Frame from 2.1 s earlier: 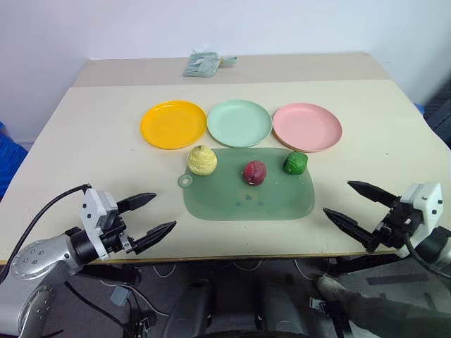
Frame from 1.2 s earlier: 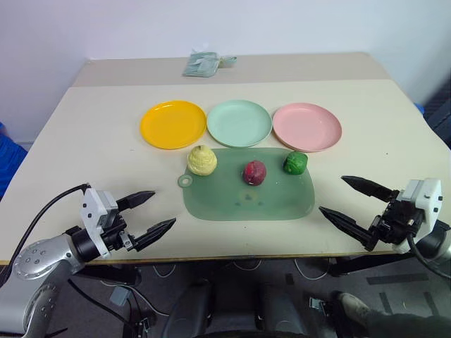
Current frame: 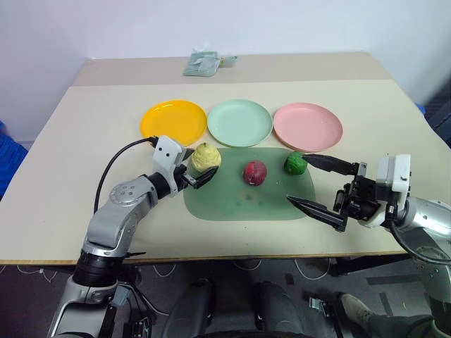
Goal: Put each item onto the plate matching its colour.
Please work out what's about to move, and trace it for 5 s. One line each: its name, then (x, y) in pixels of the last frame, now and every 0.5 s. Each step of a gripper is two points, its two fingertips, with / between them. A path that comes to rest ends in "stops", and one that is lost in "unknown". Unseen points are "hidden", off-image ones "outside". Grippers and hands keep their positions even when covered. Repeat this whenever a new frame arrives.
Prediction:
yellow pear: (206, 158) (207, 159) (201, 152) (162, 116) (151, 116) (164, 120) (170, 122) (166, 123) (164, 124) stops
dark red fruit: (254, 173) (254, 173) (254, 173) (255, 173) (259, 173) (258, 173) (256, 173) (253, 172) (251, 172) (249, 170) (257, 149)
left gripper: (195, 149)/(218, 167) (195, 142)/(219, 156) (193, 137)/(213, 147) (151, 105)/(173, 107) (140, 106)/(162, 105) (149, 105)/(176, 105) (156, 113)/(187, 118) (169, 167)/(187, 194) (147, 195)/(155, 237) (151, 196)/(159, 240) (157, 184)/(171, 223)
right gripper: (302, 156)/(286, 196) (301, 154)/(284, 193) (299, 155)/(282, 193) (297, 150)/(279, 187) (296, 146)/(277, 182) (294, 146)/(275, 181) (291, 149)/(271, 182) (278, 153)/(260, 185) (256, 154)/(241, 180) (251, 158)/(237, 180) (260, 140)/(244, 153)

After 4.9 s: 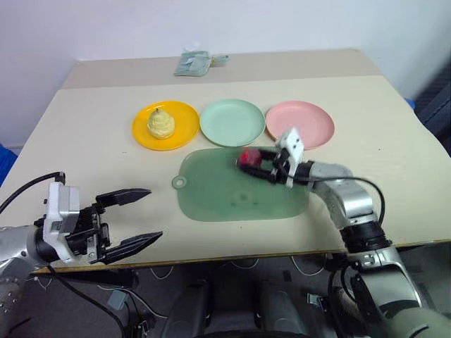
dark red fruit: (249, 160) (285, 108) (287, 131) (285, 131) (286, 131) (286, 131) (287, 131) (287, 131) (283, 130) hidden (287, 131)
green lime: hidden (289, 161) (289, 161) (289, 161) (290, 161) (290, 161) (275, 148) (239, 116) (231, 127) (229, 134) (234, 134)
left gripper: (151, 191)/(163, 232) (180, 156)/(204, 187) (185, 153)/(211, 180) (192, 167)/(216, 196) (186, 179)/(206, 212) (181, 190)/(197, 229) (179, 195)/(194, 235) (180, 194)/(197, 233) (179, 195)/(201, 232) (171, 182)/(195, 213) (171, 178)/(192, 209)
right gripper: (252, 150)/(237, 164) (292, 101)/(272, 108) (292, 117)/(272, 125) (307, 94)/(283, 104) (303, 119)/(280, 128) (298, 143)/(278, 151) (281, 139)/(264, 147) (245, 107)/(228, 117) (237, 114)/(220, 127) (245, 99)/(225, 118) (291, 132)/(266, 151)

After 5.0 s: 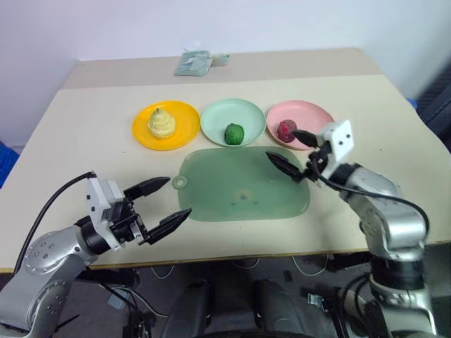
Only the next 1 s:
left gripper: (171, 178)/(192, 209) (142, 170)/(169, 194) (135, 169)/(163, 192)
right gripper: (291, 132)/(266, 151) (323, 176)/(298, 201) (336, 182)/(311, 206)

